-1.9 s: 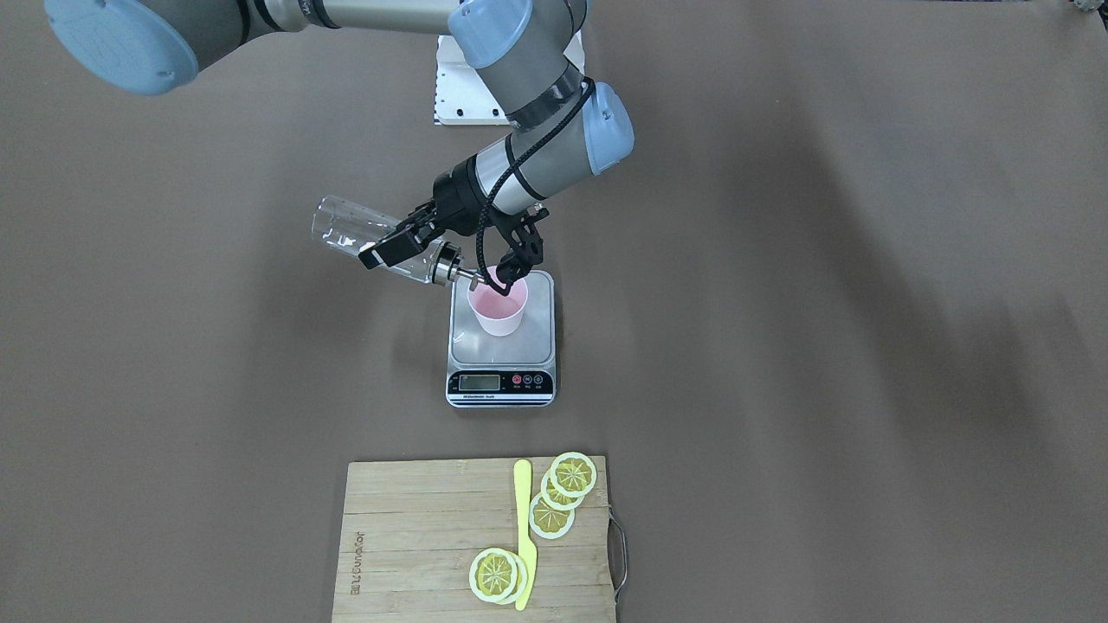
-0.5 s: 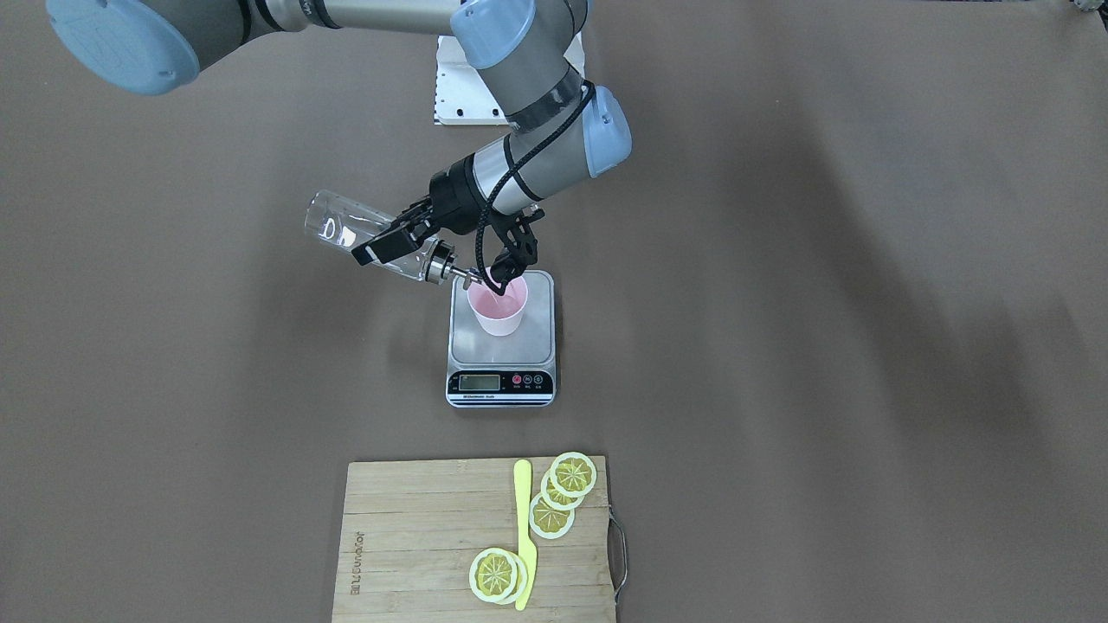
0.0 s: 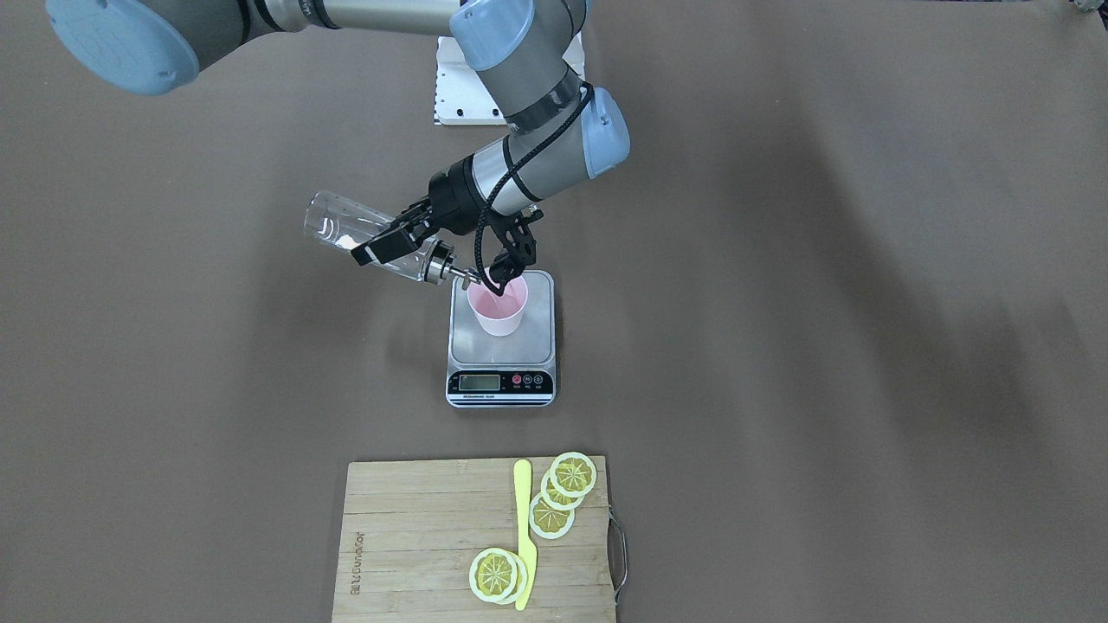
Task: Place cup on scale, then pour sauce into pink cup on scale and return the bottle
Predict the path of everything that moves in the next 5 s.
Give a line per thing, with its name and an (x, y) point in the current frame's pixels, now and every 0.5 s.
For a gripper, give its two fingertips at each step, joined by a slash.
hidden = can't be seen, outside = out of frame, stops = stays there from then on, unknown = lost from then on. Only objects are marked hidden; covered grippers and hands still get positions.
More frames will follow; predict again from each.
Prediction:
clear glass bottle with metal spout: (379, 239) (380, 238) (383, 238) (386, 240) (383, 230) (381, 219) (376, 215) (364, 227) (351, 238) (333, 247) (316, 255)
black robot gripper: (358, 258)/(372, 225) (360, 257)/(373, 224) (362, 257)/(376, 225) (365, 260)/(379, 227) (363, 251)/(374, 216) (360, 242)/(369, 205) (355, 240)/(363, 202) (342, 256)/(354, 217) (329, 271)/(345, 231) (313, 280)/(334, 240) (298, 289)/(322, 250)

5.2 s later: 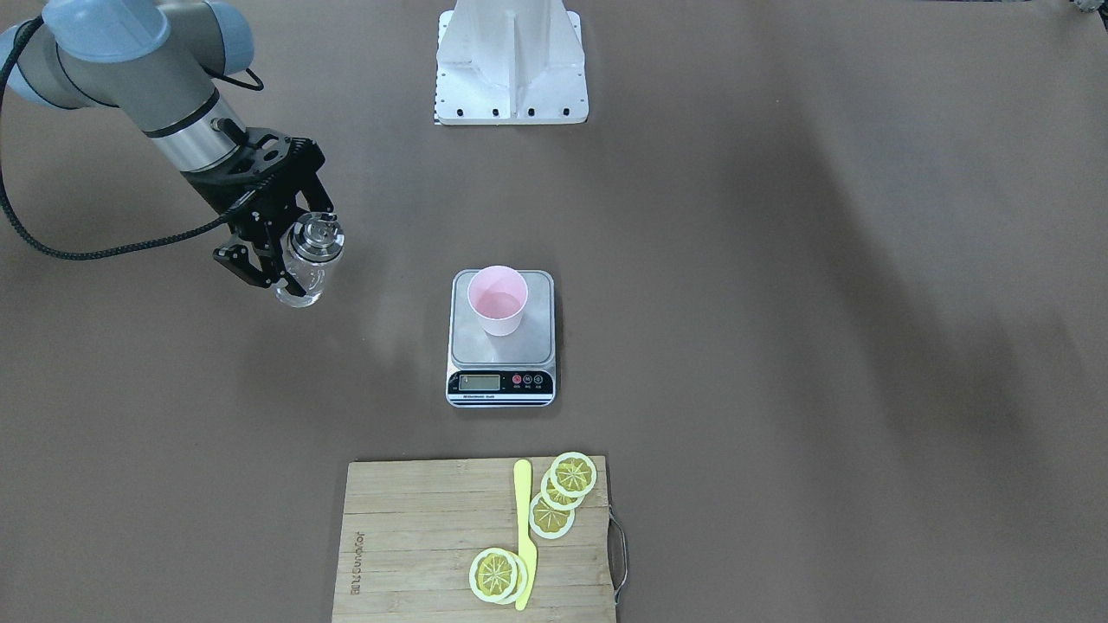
clear glass bottle with metal spout: (310, 258) (299, 269) (288, 281) (281, 291) (285, 296) (287, 302) (280, 315) stops
black robot gripper: (293, 292)/(319, 253) (286, 304)/(314, 261) (280, 315)/(310, 269) (277, 325)/(308, 277) (282, 330)/(313, 281) (287, 335)/(316, 287) (280, 348)/(308, 299) (280, 348)/(308, 300) (280, 349)/(308, 301) (278, 351)/(307, 298) (270, 354)/(303, 288)

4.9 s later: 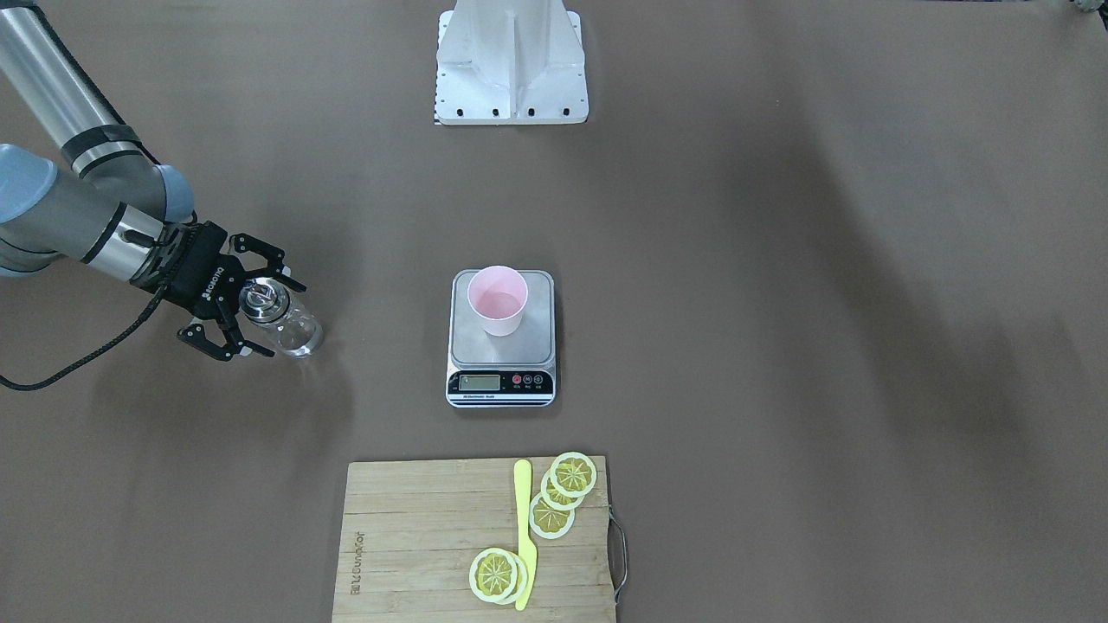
black robot gripper: (272, 355)/(305, 289) (265, 352)/(298, 287) (258, 348)/(290, 284) (241, 345)/(276, 281) (206, 353)/(248, 292) (171, 362)/(220, 302) outside outside outside outside outside

